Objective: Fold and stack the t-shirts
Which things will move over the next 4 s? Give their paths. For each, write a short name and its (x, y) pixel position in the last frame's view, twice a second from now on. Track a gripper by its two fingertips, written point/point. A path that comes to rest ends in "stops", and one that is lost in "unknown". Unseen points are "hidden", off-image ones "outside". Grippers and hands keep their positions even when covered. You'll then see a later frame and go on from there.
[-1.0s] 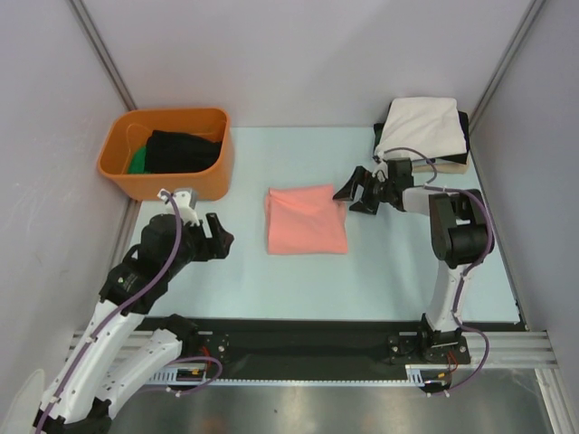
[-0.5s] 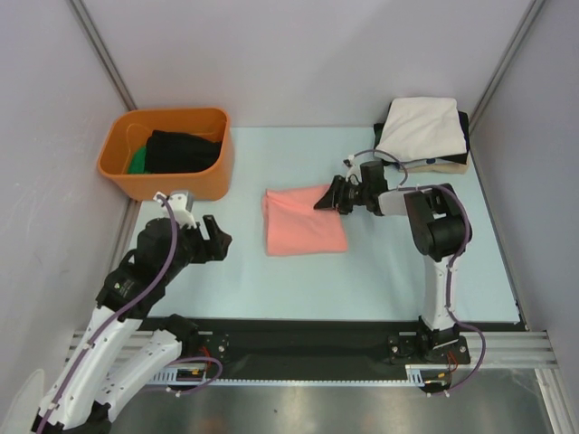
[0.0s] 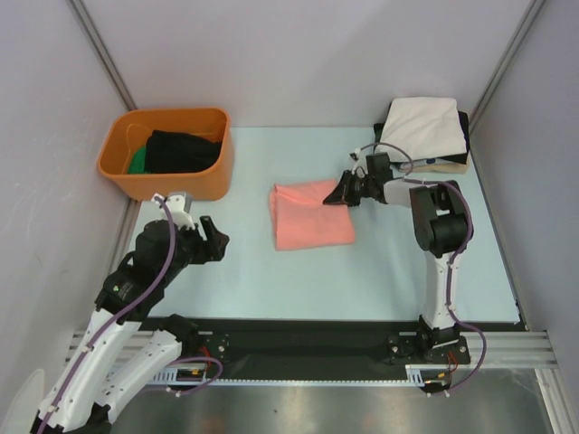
folded pink t-shirt: (311, 215) (354, 169) (387, 132) (405, 119) (416, 117) (418, 126) stops
robot's right gripper: (326, 202)/(327, 202) (363, 151)/(364, 151) (391, 113)/(392, 113) (419, 97)/(420, 97) (432, 99)/(433, 99) (426, 117)/(448, 122) (476, 71)/(502, 82) (439, 95)/(461, 109) (357, 169)/(382, 171)

